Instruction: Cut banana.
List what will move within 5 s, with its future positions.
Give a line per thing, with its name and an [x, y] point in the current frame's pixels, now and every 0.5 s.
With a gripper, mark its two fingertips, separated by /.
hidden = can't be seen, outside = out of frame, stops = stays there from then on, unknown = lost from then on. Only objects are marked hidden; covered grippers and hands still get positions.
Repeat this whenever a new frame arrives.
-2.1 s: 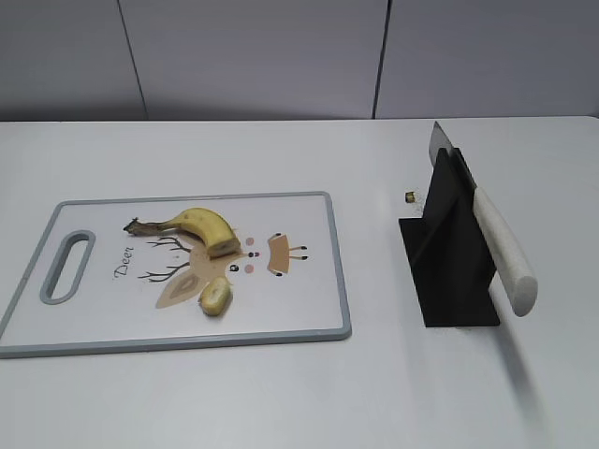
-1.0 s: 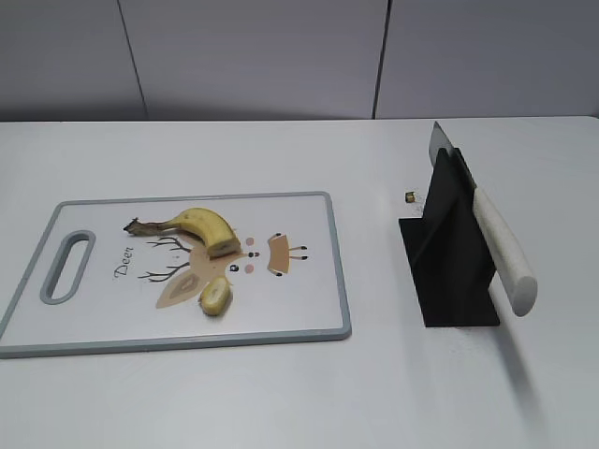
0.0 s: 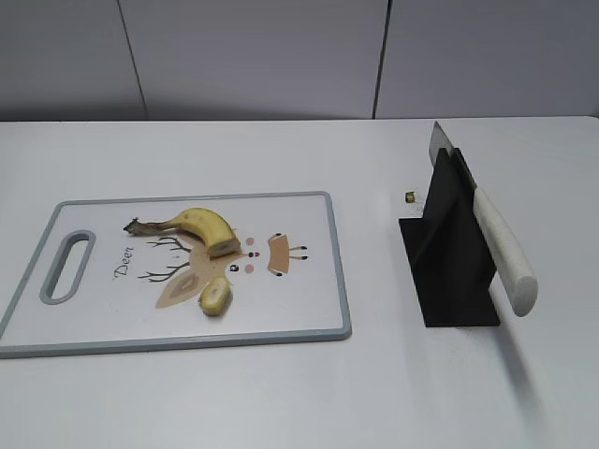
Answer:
white-handled knife: [483, 215] [483, 215] [483, 215] [483, 215] [483, 215] [483, 215] [483, 215] [486, 194] [493, 154] [500, 114] [486, 80]
right gripper: outside outside outside [497, 252]/[585, 239] [486, 265]/[562, 253] [474, 291]/[543, 274] [480, 297]/[530, 282] [493, 268]/[525, 259] [499, 214]/[531, 209] [506, 160]/[536, 158] [508, 126]/[537, 119]

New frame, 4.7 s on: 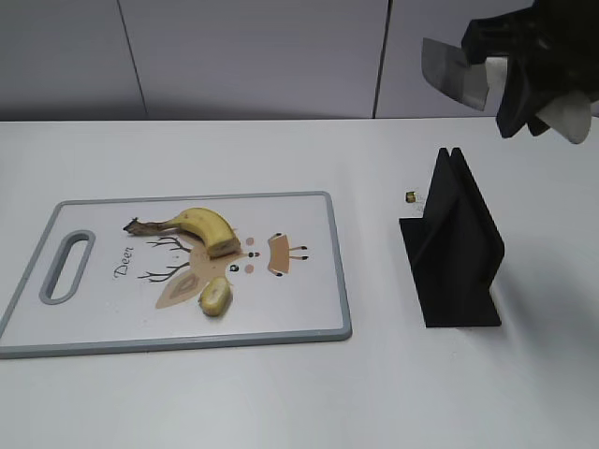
white-handled knife: [499, 87] [475, 75] [386, 59] [329, 104] [272, 150] [252, 158] [244, 153] [242, 152] [250, 183] [251, 199] [252, 210]
left gripper: outside outside outside outside [119, 173]/[123, 127] [136, 178]/[138, 141] [152, 181]/[153, 157] [152, 176]/[153, 169] [168, 205]/[169, 197] [173, 223]/[174, 215] [177, 235]/[178, 227]
right gripper: [505, 134]/[537, 132] [511, 119]/[537, 109] [445, 92]/[461, 82] [402, 122]/[416, 112] [359, 153]/[371, 142] [342, 158]/[353, 148] [333, 156]/[345, 145] [329, 163]/[342, 152] [338, 201]/[349, 191] [335, 213]/[346, 203] [336, 221]/[347, 210]

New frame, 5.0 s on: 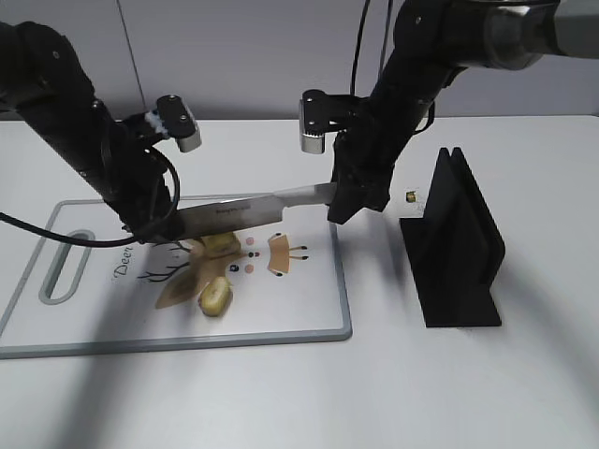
white-handled knife: [252, 210] [253, 207] [253, 216] [252, 218] [248, 206] [243, 195] [248, 156] [264, 118] [290, 64] [352, 27] [459, 70]
banana with stem: [196, 227] [195, 223] [195, 222] [194, 222] [191, 222] [187, 223] [193, 246] [196, 258] stops
small banana end piece: [215, 296] [215, 288] [215, 287] [213, 288] [209, 297] [205, 306] stops
left gripper: [177, 235]/[178, 227] [180, 233]/[181, 225] [181, 241]/[182, 234] [179, 244]/[180, 236] [168, 237]/[169, 229] [157, 229]/[159, 222] [141, 191]/[143, 182] [119, 121]/[113, 92] [54, 48]/[44, 15] outside outside
right gripper: [336, 221]/[347, 210] [335, 217]/[346, 207] [333, 230]/[344, 220] [332, 234]/[343, 224] [331, 220]/[343, 209] [330, 205]/[343, 195] [340, 168]/[353, 158] [358, 128]/[369, 120] [377, 81]/[390, 73] [417, 61]/[433, 49] [487, 113]/[517, 107]

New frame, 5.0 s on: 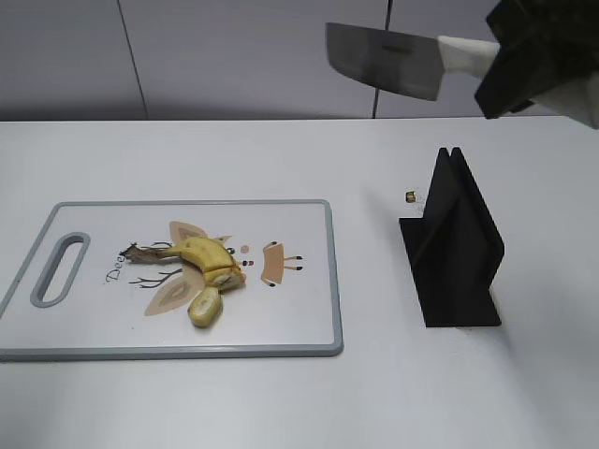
white-handled knife: [459, 70] [513, 133] [521, 142] [506, 157] [503, 155] [501, 159] [505, 167] [503, 185] [501, 206] [492, 236] [492, 236]
right gripper: [487, 113]/[517, 107] [522, 173]/[551, 172] [527, 182]/[556, 181] [506, 200]/[534, 199] [503, 201]/[531, 200] [500, 202]/[529, 202] [506, 208]/[535, 207] [505, 227]/[535, 226] [501, 248]/[533, 248] [477, 243]/[530, 246] outside

